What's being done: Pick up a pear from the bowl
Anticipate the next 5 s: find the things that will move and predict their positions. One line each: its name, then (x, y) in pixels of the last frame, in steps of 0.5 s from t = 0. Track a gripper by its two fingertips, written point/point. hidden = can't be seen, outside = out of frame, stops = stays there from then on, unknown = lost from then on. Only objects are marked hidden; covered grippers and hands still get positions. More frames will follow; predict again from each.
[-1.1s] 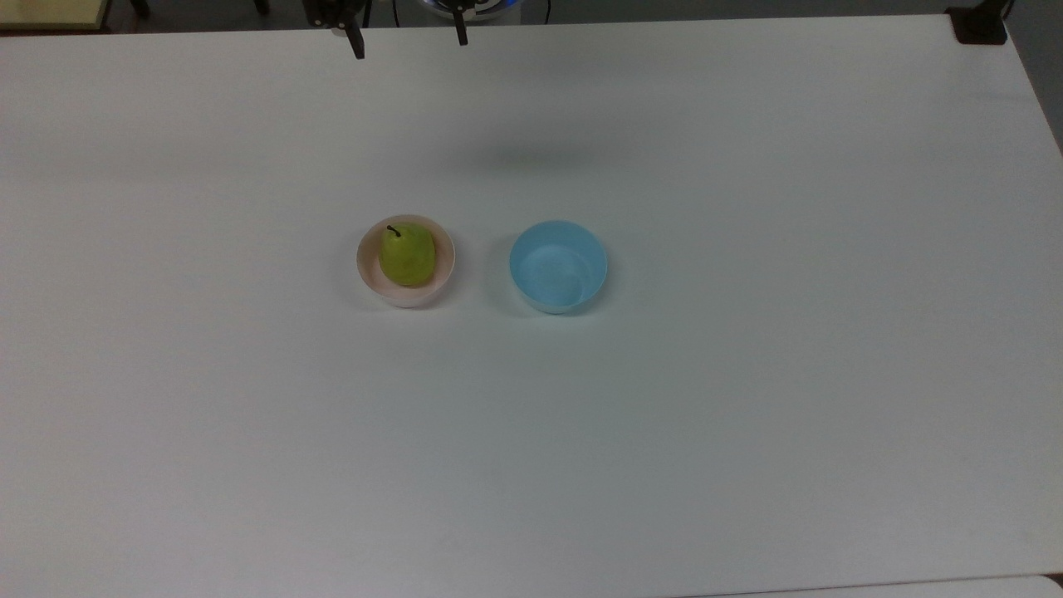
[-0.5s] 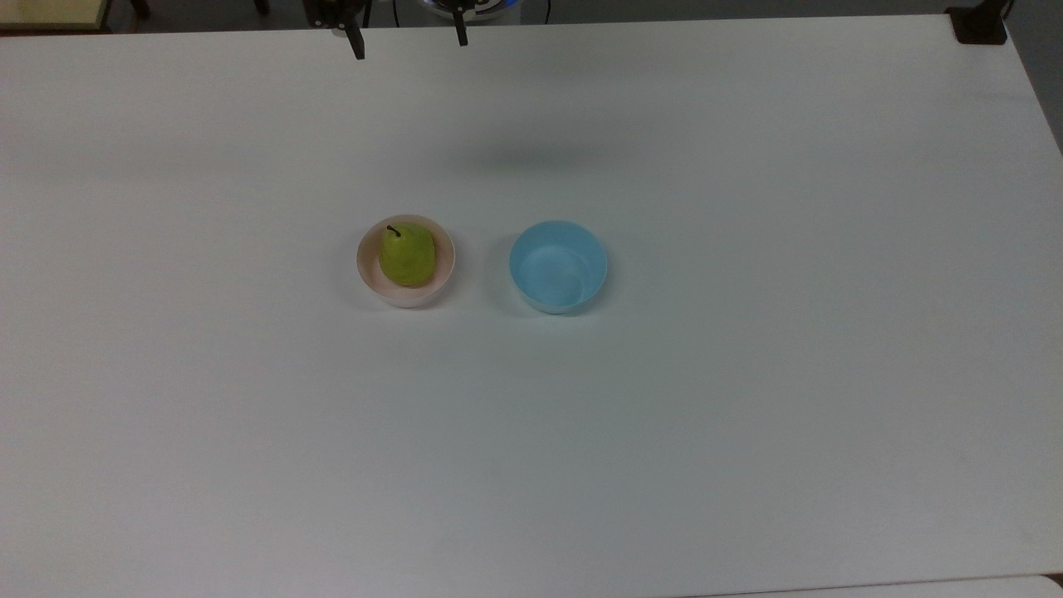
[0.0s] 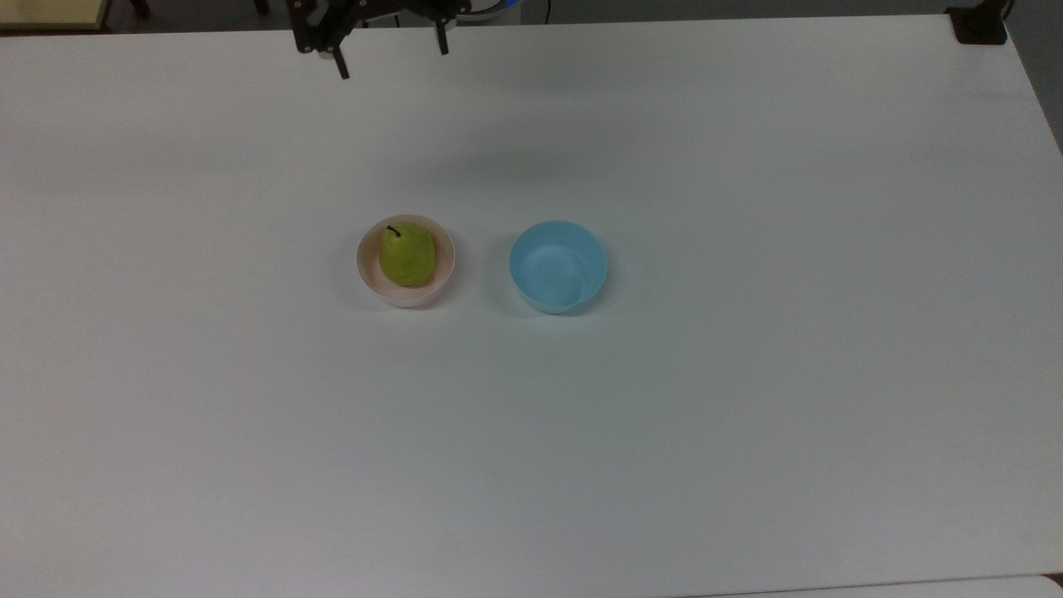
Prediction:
green pear: (407, 254) (407, 254) (407, 254) (407, 254) (407, 254) (405, 249) (396, 202) (362, 156) (273, 168) (202, 220) (180, 262)
gripper: (348, 70)/(437, 48) (309, 145)/(394, 123) (331, 217)/(410, 206) (350, 236)/(425, 231) (376, 253)/(432, 250) (383, 253)/(426, 251) (369, 198)/(418, 196) (340, 146)/(393, 144) (238, 151)/(292, 145) (170, 228)/(221, 223) (148, 262)/(195, 260)

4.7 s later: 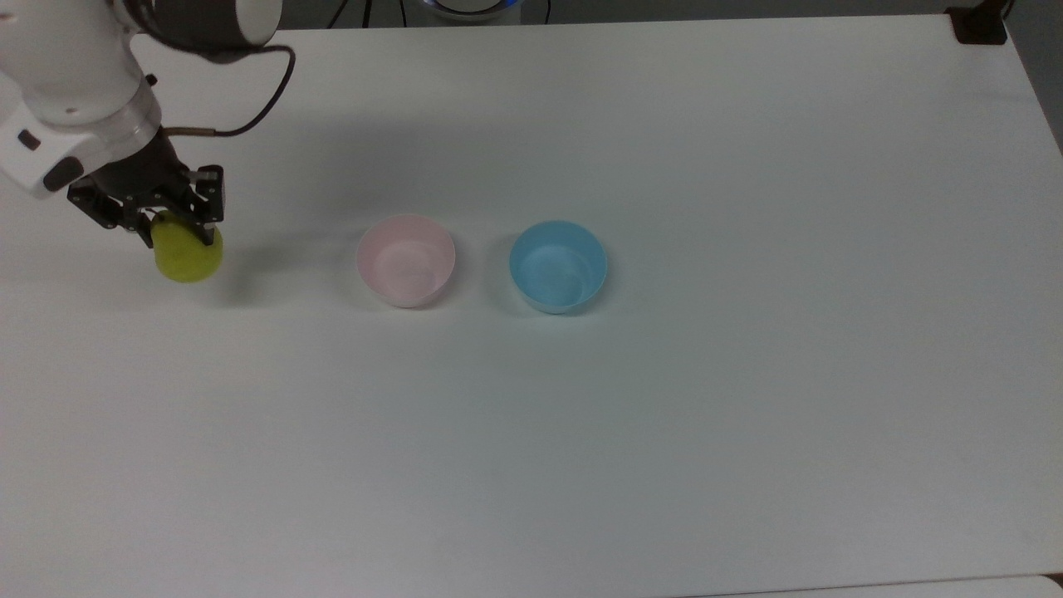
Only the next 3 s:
green pear: (186, 246) (177, 271) (186, 286) stops
gripper: (158, 246)/(208, 243) (149, 272)/(195, 270) (159, 285)/(204, 284) (117, 269)/(199, 267) (183, 132)/(277, 126) (297, 44)/(393, 43) (369, 75)/(463, 66)

